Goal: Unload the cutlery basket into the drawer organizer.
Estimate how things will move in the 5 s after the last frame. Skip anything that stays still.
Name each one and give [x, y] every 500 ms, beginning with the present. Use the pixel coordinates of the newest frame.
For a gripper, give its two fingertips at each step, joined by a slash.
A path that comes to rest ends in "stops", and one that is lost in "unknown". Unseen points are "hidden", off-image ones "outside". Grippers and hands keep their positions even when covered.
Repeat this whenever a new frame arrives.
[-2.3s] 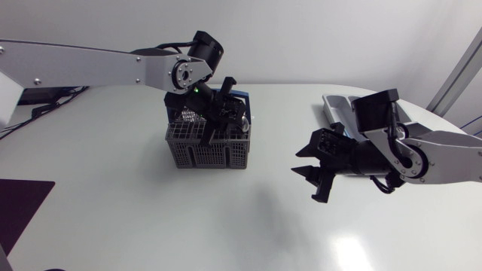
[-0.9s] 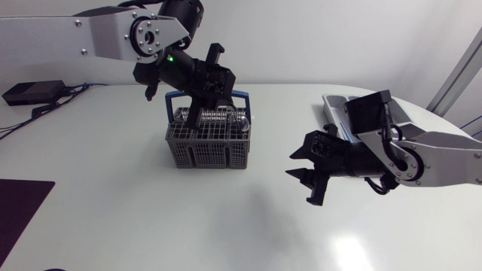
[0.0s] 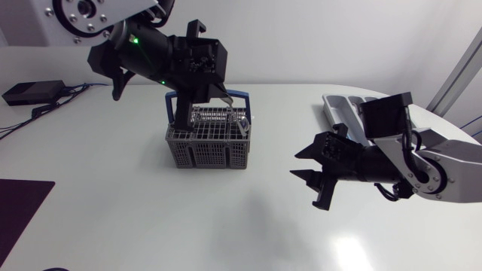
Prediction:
small metal spoon: [235, 115] [259, 137] [280, 155] [293, 161] [300, 160] [300, 162] [302, 165] [312, 168] [343, 157] [374, 157] [390, 160]
robot's left gripper: [228, 82]/[223, 123] [247, 124]/[247, 125] [267, 141]/[267, 142] [278, 150]/[279, 150] [282, 154]/[283, 155] [283, 154]/[284, 154] [284, 147]/[285, 148] [258, 102]/[258, 102] [231, 109]/[232, 109] [231, 121]/[231, 121] [232, 122]/[233, 122]
robot's right gripper: [291, 174]/[296, 158] [294, 173]/[301, 157] [294, 167]/[303, 150] [292, 163]/[302, 146] [293, 163]/[300, 151] [294, 159]/[295, 157] [293, 164]/[293, 163] [305, 172]/[306, 171] [339, 160]/[339, 160] [368, 162]/[368, 162] [388, 162]/[388, 161]

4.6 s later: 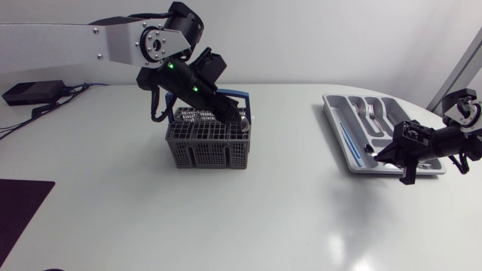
small metal spoon: [380, 157] [393, 160] [397, 162] stops
robot's left gripper: [231, 121]/[231, 121] [232, 122]/[233, 123] [234, 128]/[234, 128] [229, 125]/[230, 125] [233, 131]/[234, 131] [241, 130]/[242, 131] [239, 125]/[240, 126] [240, 128]/[241, 128] [243, 126]/[244, 126] [245, 130]/[245, 130] [246, 128]/[247, 128]
robot's right gripper: [375, 161]/[375, 161] [390, 163]/[391, 162] [398, 169]/[399, 161] [390, 165]/[395, 149] [377, 168]/[386, 143] [366, 173]/[377, 147] [349, 165]/[361, 140] [340, 162]/[354, 137] [338, 160]/[352, 135] [337, 160]/[351, 135] [335, 165]/[349, 140]

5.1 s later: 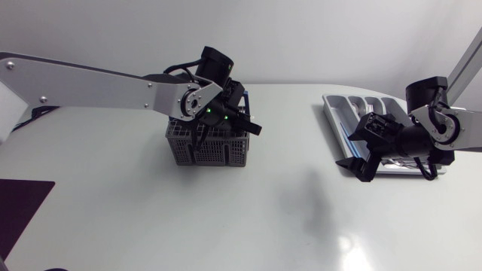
metal spoon: hidden hidden hidden [242, 110] [241, 92] [251, 114] [261, 136] [269, 155] [277, 170] stops
robot's left gripper: [244, 129]/[248, 130] [247, 131]/[248, 132] [249, 128]/[249, 128] [245, 111]/[246, 111] [241, 86]/[242, 86] [251, 109]/[252, 109] [266, 162]/[266, 162] [273, 176]/[273, 177] [277, 171]/[277, 171] stops
robot's right gripper: [335, 166]/[348, 141] [335, 166]/[348, 141] [334, 167]/[347, 141] [333, 169]/[346, 144] [335, 164]/[348, 138] [331, 166]/[344, 139] [315, 177]/[323, 148] [293, 184]/[295, 158] [284, 188]/[284, 164] [279, 190]/[278, 172] [276, 186]/[275, 177]

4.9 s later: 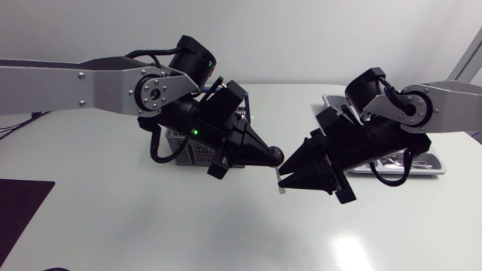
metal spoon: [279, 169] [279, 171] [280, 173] [288, 172] [326, 160] [365, 148] [386, 148] [395, 155] [404, 161] stops
robot's left gripper: [278, 171]/[278, 171] [279, 171]/[279, 172] [280, 169]/[280, 172] [272, 122]/[278, 143] [237, 110]/[252, 124] [224, 113]/[242, 127] [224, 111]/[245, 125] [223, 113]/[244, 126] [219, 111]/[241, 122] [224, 118]/[243, 126] [232, 122]/[246, 128]
robot's right gripper: [278, 188]/[276, 176] [275, 181]/[275, 178] [275, 178]/[275, 178] [279, 177]/[279, 177] [314, 166]/[314, 166] [359, 155]/[359, 155] [397, 152]/[397, 152] [416, 156]/[416, 154] [412, 166]/[414, 155] [390, 161]/[396, 142] [374, 168]/[381, 147]

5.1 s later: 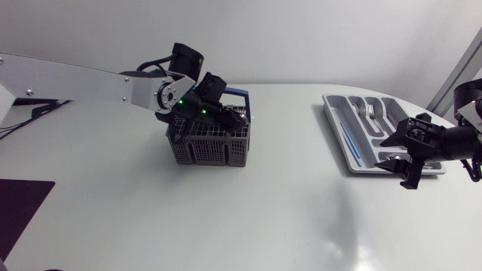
metal spoon: [242, 131] [242, 131] [242, 131] [242, 131] [243, 131] [243, 131] [243, 131] [244, 124] [245, 120] [247, 119] [246, 124]
robot's left gripper: [233, 123]/[246, 129] [242, 124]/[251, 129] [245, 127]/[250, 130] [248, 127]/[252, 129] [249, 129]/[251, 130] [249, 129]/[250, 129] [247, 129]/[247, 129] [250, 119]/[250, 119] [251, 118]/[251, 118] [251, 118]/[252, 118] [247, 124]/[247, 124]
robot's right gripper: [373, 169]/[379, 148] [369, 171]/[375, 150] [348, 170]/[354, 149] [323, 168]/[329, 148] [307, 169]/[314, 149] [294, 163]/[301, 145] [289, 165]/[296, 147] [287, 166]/[294, 149] [285, 167]/[292, 149] [284, 169]/[290, 151] [282, 171]/[288, 152]

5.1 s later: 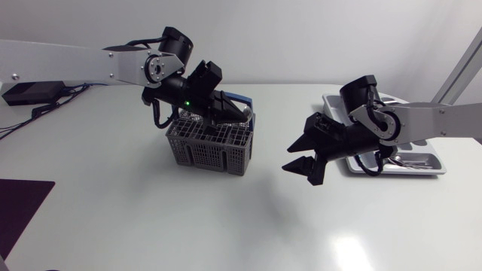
metal spoon: [246, 125] [244, 116] [242, 108] [244, 133] [248, 152] [250, 154] [252, 157] [255, 158] [267, 160] [317, 160] [366, 160]
robot's left gripper: [247, 124]/[247, 125] [247, 108]/[247, 109] [241, 110]/[241, 111] [238, 136]/[238, 137] [245, 156]/[244, 157] [248, 160]/[247, 161] [249, 160]/[248, 162] [249, 158]/[248, 164] [241, 113]/[239, 140] [215, 104]/[226, 127] [195, 102]/[210, 123]
robot's right gripper: [282, 171]/[288, 152] [282, 171]/[288, 153] [283, 167]/[289, 148] [276, 167]/[281, 145] [254, 178]/[258, 153] [249, 172]/[252, 156] [248, 167]/[249, 161] [247, 166]/[247, 166] [262, 164]/[262, 164] [323, 148]/[323, 148] [384, 138]/[384, 138]

